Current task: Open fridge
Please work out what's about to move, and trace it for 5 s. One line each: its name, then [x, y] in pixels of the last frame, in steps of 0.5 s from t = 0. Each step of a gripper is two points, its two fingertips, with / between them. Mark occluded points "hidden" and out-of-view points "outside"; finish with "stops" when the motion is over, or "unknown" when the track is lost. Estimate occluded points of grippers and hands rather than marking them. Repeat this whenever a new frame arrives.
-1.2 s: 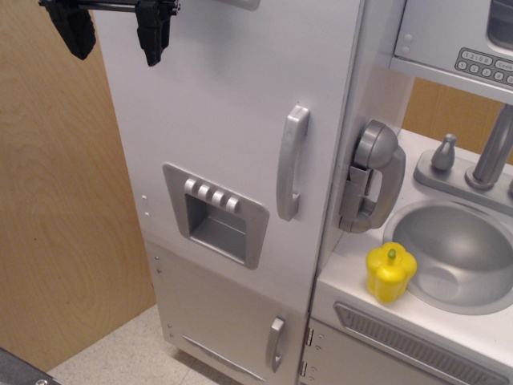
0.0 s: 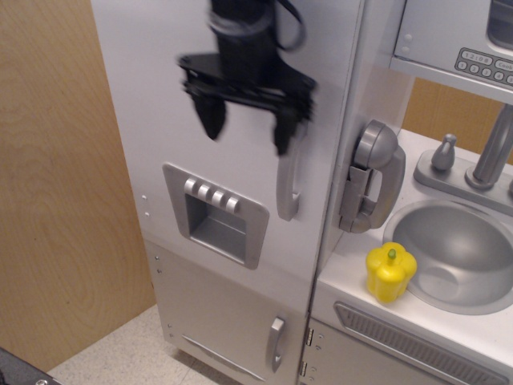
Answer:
white fridge door with handle: [228, 135] [228, 135] [228, 135] [226, 137] [224, 140] [199, 152] [189, 156] [189, 156] [189, 156] [189, 156] [172, 162]
black robot gripper: [213, 139]/[281, 155] [234, 149]/[298, 168] [255, 160]/[315, 182] [261, 173]/[306, 190] [259, 186]/[281, 195] [197, 212]/[222, 223] [156, 236]/[223, 266] [224, 248]/[290, 285] [292, 247]/[357, 286] [294, 220]/[356, 254] [240, 210]/[297, 245]

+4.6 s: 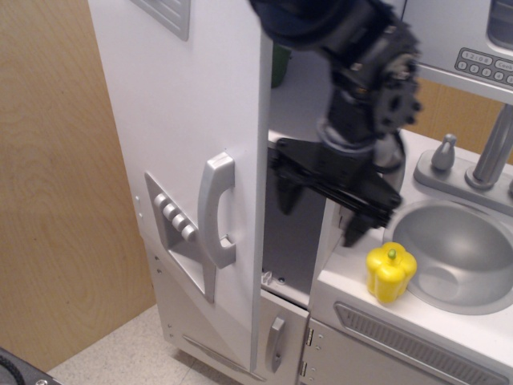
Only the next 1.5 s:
white fridge door with handle: [189, 156] [161, 165] [106, 183] [61, 197]
black robot gripper: [286, 213]/[347, 246] [222, 215]/[280, 251] [132, 240]/[191, 279] [83, 225]/[140, 258]

